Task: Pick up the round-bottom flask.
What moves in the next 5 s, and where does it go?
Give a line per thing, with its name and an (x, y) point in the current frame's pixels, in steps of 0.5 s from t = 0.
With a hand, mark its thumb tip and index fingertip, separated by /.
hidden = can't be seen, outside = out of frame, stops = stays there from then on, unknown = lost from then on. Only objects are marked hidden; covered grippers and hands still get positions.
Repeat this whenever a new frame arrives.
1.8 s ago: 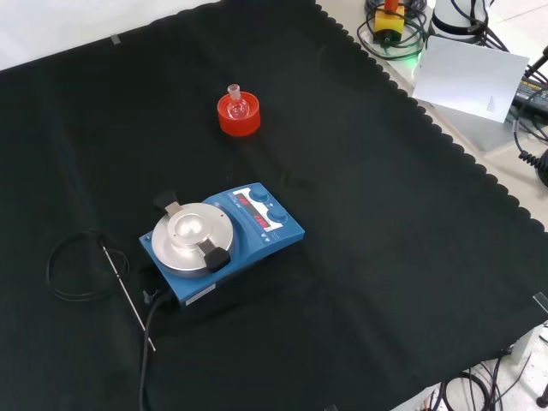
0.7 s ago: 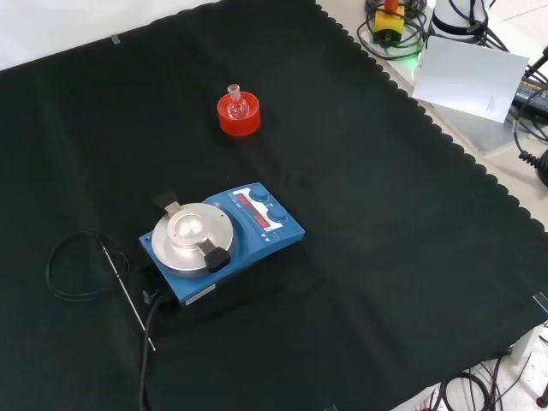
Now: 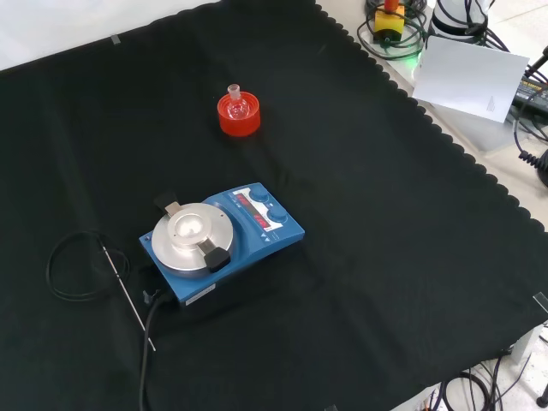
white five-fingered robot hand: outside outside (252, 59)/(196, 46) (245, 68)/(191, 54) (248, 80)/(195, 68) (249, 84)/(198, 73) (250, 88)/(200, 77) (249, 88)/(212, 79) (244, 81)/(223, 75) (241, 72)/(224, 67) (243, 74)/(220, 67)

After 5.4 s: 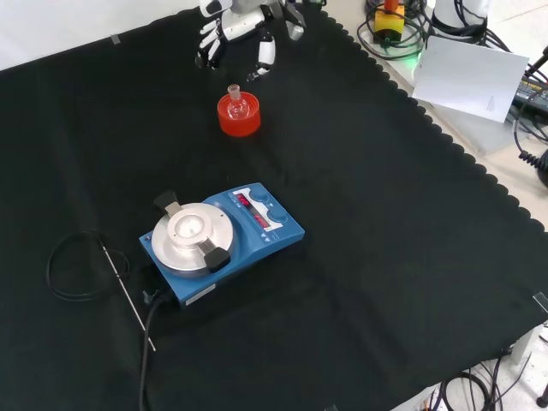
white five-fingered robot hand: (248, 80)/(212, 68) (251, 88)/(213, 76) (251, 93)/(212, 81) (251, 96)/(213, 84) (249, 98)/(215, 88) (246, 97)/(214, 88) (243, 93)/(217, 86) (240, 89)/(220, 83) (241, 89)/(218, 82) (245, 92)/(211, 82) (248, 97)/(211, 86)

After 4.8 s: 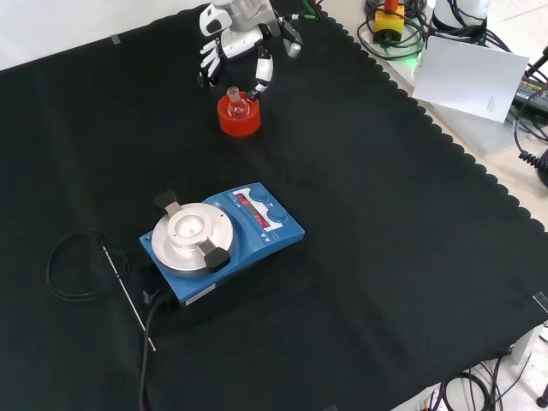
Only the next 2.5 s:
small glass round-bottom flask: (237, 104) (237, 104) (237, 104) (237, 104) (235, 103) (235, 93)

